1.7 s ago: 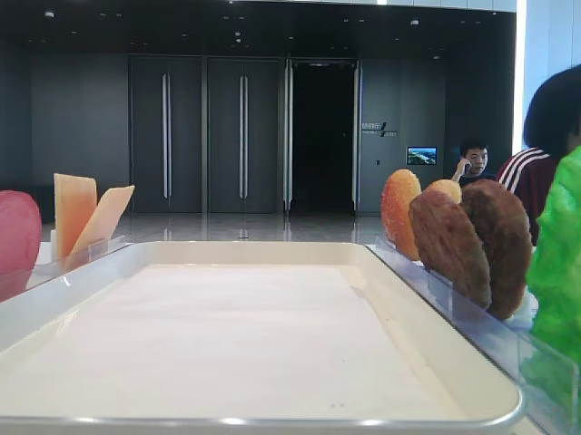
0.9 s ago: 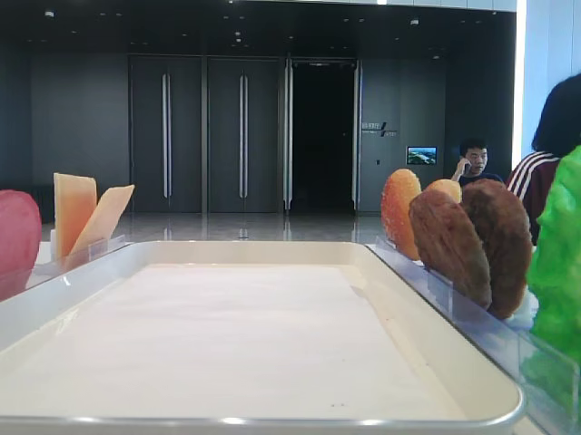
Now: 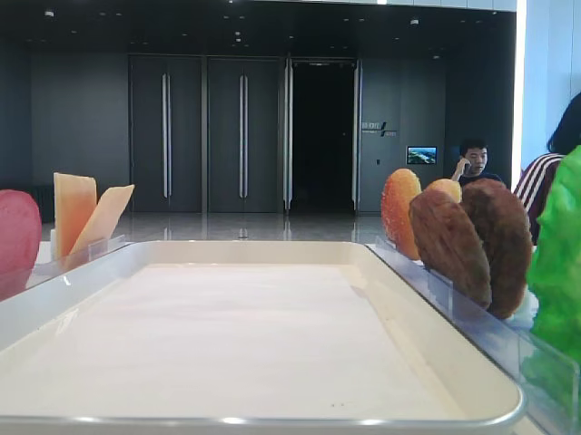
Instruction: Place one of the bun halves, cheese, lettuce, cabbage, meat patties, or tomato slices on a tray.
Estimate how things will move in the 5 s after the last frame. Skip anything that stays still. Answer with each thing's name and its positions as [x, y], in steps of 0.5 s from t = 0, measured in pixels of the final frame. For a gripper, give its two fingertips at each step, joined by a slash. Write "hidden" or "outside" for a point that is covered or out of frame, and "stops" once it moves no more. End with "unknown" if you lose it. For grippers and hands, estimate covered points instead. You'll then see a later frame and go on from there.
robot's left gripper: outside outside outside outside outside outside outside outside outside outside [93, 50]/[110, 32]

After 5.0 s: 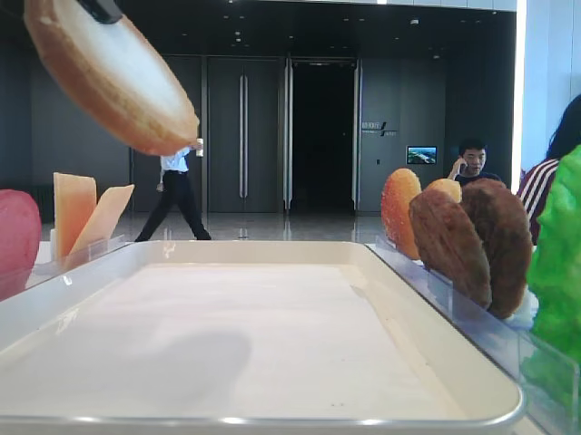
toasted bun half: [111, 71] [186, 136] [227, 205] [221, 236] [218, 256] [213, 272] [208, 288] [203, 303] [205, 300] [195, 332] [195, 332]
robot's left gripper: [96, 53]/[114, 35] [175, 124]/[187, 104] [215, 190]/[226, 171] [206, 224]/[218, 207] [205, 235]/[217, 218] [209, 261]/[221, 244] [206, 270]/[225, 243] [178, 309]/[244, 220] [153, 286]/[229, 209] [137, 241]/[217, 175] outside/[83, 111]

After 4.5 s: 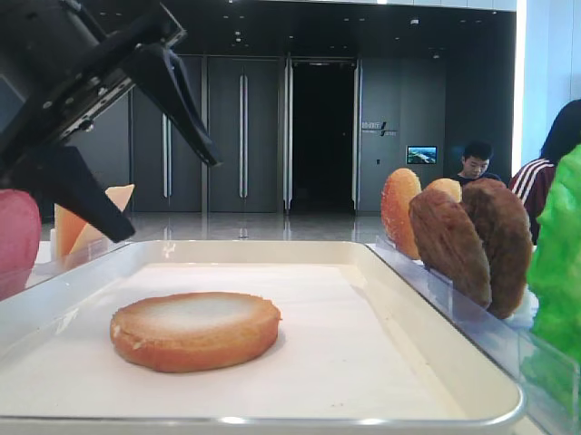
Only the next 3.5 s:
robot's left gripper: [138, 244]/[219, 177] [9, 152]/[93, 114] outside outside stops

